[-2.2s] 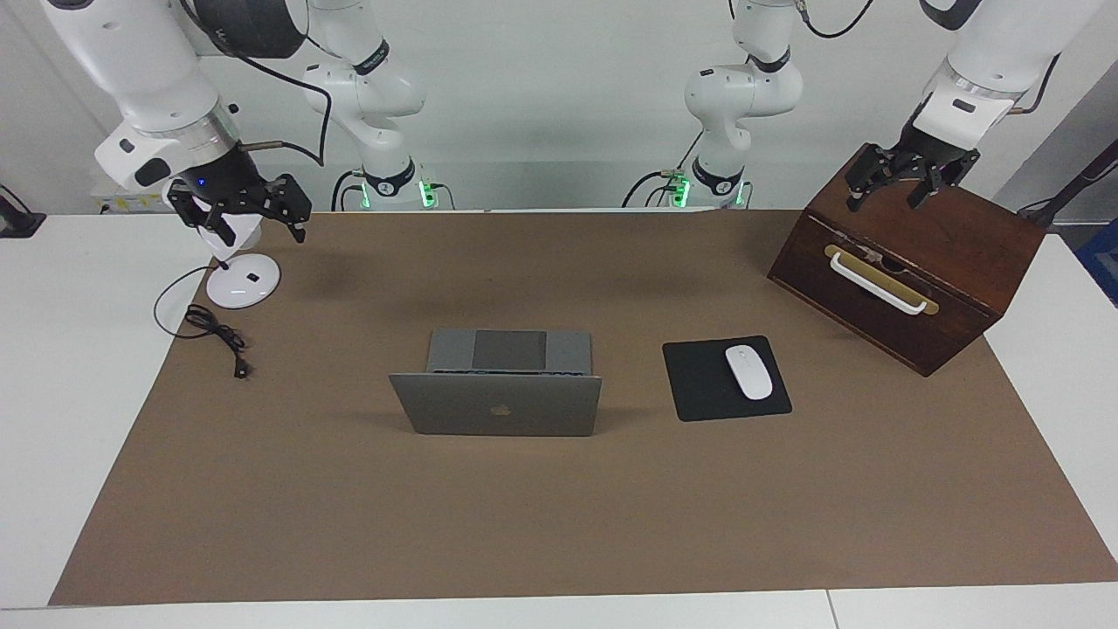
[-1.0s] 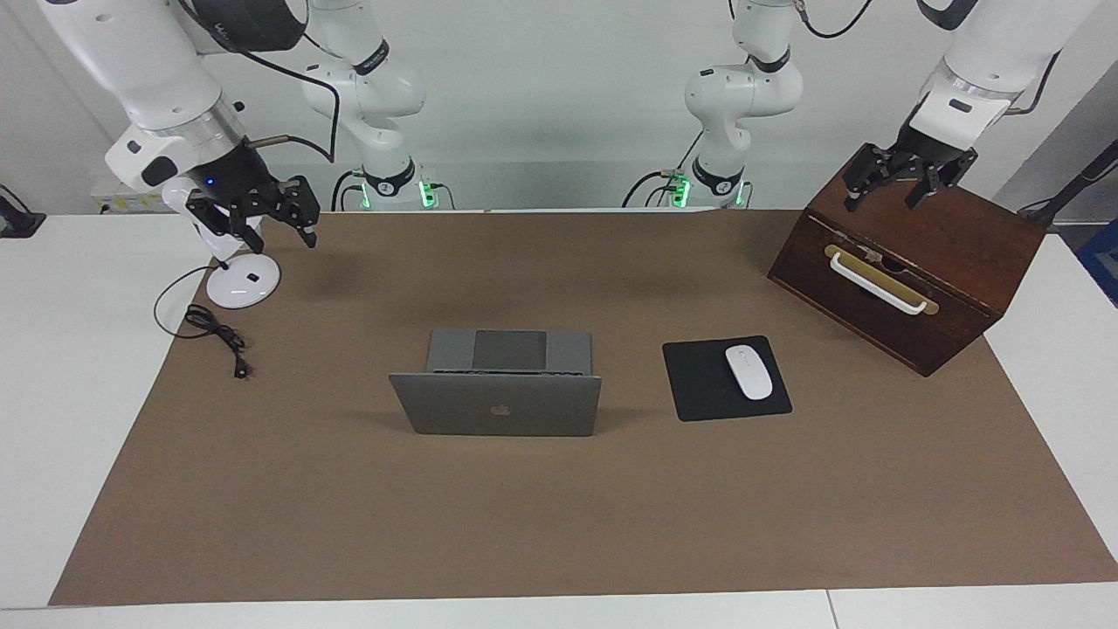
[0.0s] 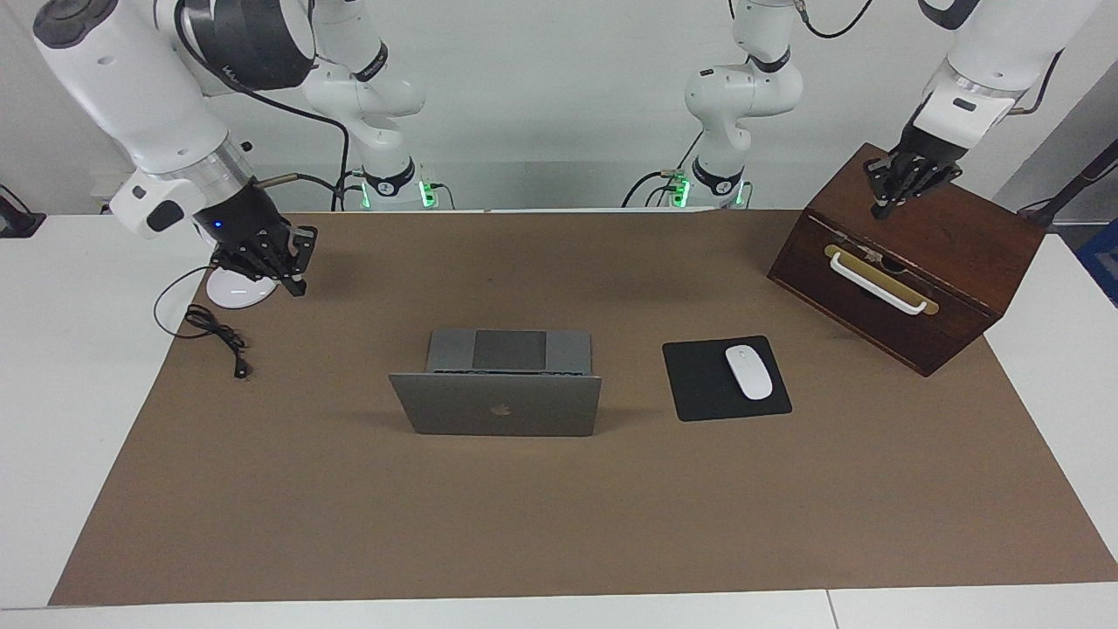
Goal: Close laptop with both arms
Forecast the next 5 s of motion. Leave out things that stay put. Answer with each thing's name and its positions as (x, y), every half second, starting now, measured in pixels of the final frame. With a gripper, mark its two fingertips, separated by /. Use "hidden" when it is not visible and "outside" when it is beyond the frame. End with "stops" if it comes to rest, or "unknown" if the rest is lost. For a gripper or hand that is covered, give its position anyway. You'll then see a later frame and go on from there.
robot's left gripper: (878, 213)/(881, 213) (887, 222)/(888, 222) (874, 252)/(875, 252) (781, 270)/(781, 271) (703, 268)/(703, 268) (640, 280)/(640, 280) (599, 308)/(600, 308) (592, 320)/(593, 320) (584, 342)/(584, 342) stops
robot's right gripper: (299, 291)/(300, 290) (319, 325)/(319, 325) (345, 365)/(346, 364) (371, 407)/(372, 407) (407, 429)/(407, 429) (445, 424)/(446, 423) (465, 418)/(466, 418) (470, 411)/(470, 411) stops

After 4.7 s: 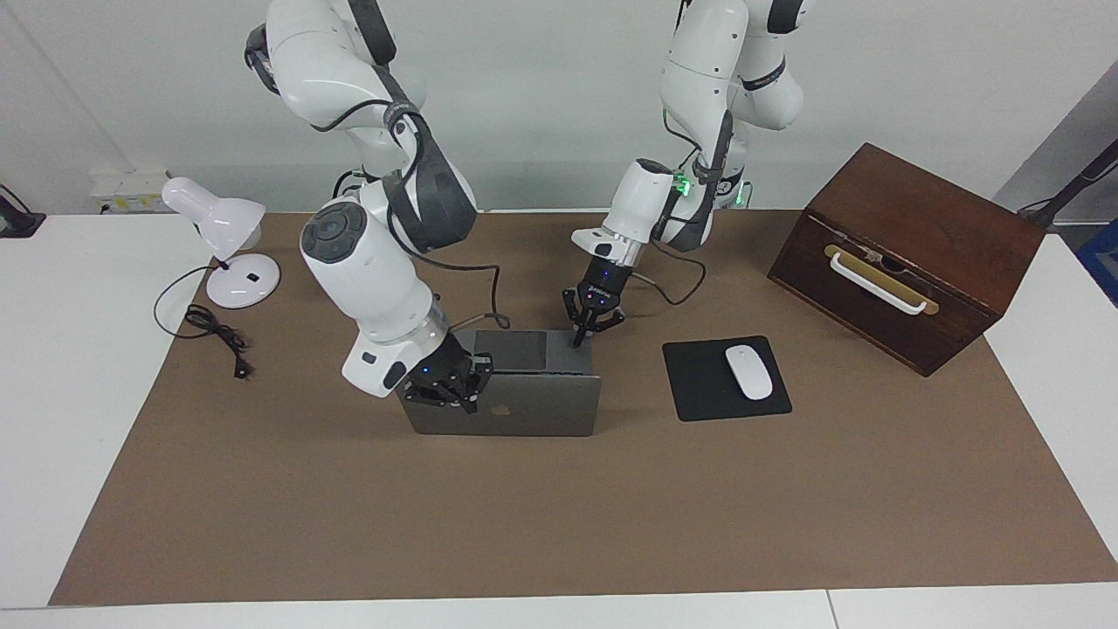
robot's right gripper: (470, 409)/(470, 409) (473, 406)/(474, 405) (472, 400)/(472, 400) (475, 395)/(475, 395) (477, 387)/(478, 387) stops

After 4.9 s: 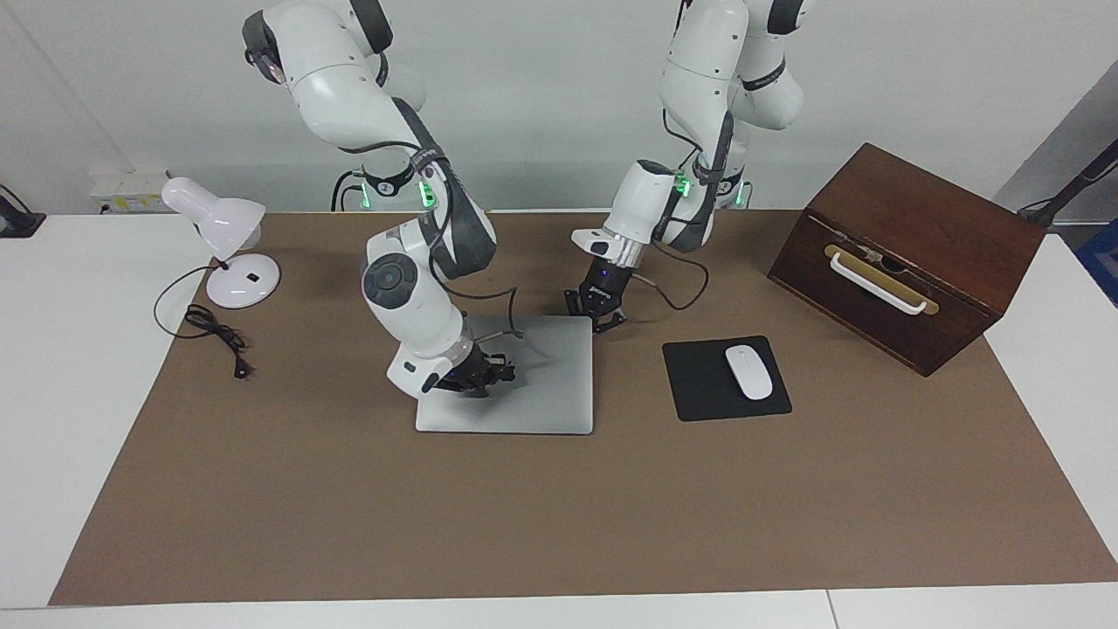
robot's left gripper: (578, 347)/(579, 347) (578, 347)/(579, 347) (581, 349)/(581, 349) (587, 349)/(587, 349) (599, 320)/(599, 321) (624, 289)/(624, 289) (663, 254)/(664, 254) (711, 237)/(742, 246) (762, 225)/(813, 232) (811, 223)/(865, 224) (832, 230)/(888, 230)
robot's right gripper: (483, 393)/(484, 393) (469, 382)/(469, 382) (446, 352)/(447, 352) (398, 292)/(419, 289) (369, 267)/(429, 259) (353, 227)/(416, 221) (318, 198)/(382, 195) (281, 189)/(345, 189) (281, 208)/(345, 207) (276, 212)/(340, 211) (240, 239)/(304, 237)

